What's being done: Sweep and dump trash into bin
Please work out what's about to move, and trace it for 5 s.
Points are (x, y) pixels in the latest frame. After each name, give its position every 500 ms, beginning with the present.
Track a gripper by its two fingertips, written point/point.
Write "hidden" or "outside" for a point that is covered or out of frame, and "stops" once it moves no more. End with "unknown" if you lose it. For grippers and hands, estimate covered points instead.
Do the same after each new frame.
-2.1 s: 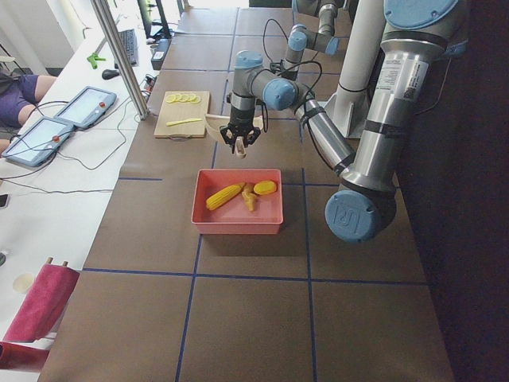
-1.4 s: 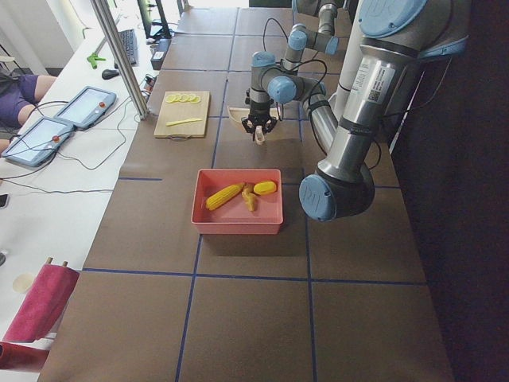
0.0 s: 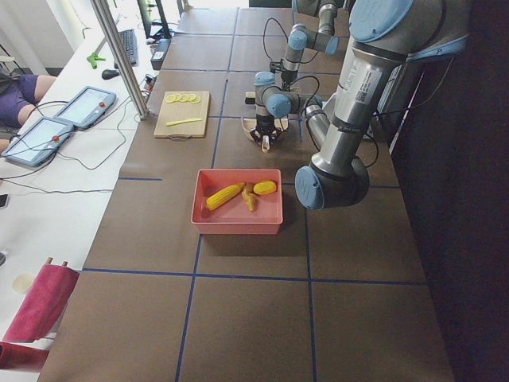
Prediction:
hand brush with black bristles: (266, 97) (266, 97) (266, 97) hidden hidden hidden hidden (254, 87) (250, 70) (247, 53) (244, 35)
robot's left gripper: (263, 148)/(270, 148) (265, 148)/(271, 148) (265, 148)/(271, 148) (258, 145)/(274, 146) (251, 135)/(270, 136) (239, 131)/(259, 132) (213, 154)/(235, 148) (214, 201)/(230, 185) (221, 255)/(232, 231) (231, 278)/(241, 250) (234, 281)/(244, 253)
robot's right gripper: (283, 100)/(282, 97) (283, 100)/(282, 97) (283, 100)/(282, 97) (283, 100)/(283, 97) (283, 100)/(283, 97) (283, 100)/(283, 97) (279, 98)/(279, 95) (270, 91)/(269, 88) (258, 77)/(258, 74) (251, 57)/(250, 55) (257, 36)/(257, 34)

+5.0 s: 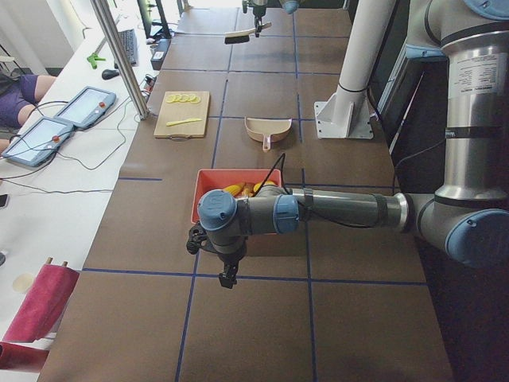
hand brush with black bristles: (243, 34) (249, 33) (254, 32) (258, 33) (260, 36) stops
robot's right gripper: (258, 36)/(257, 33) (265, 33)/(264, 31) (269, 32)/(269, 30) (272, 36)/(272, 34) (274, 37)/(273, 36) (274, 38)/(274, 36) (273, 37)/(272, 31) (270, 23)/(269, 17) (269, 1)/outside stops

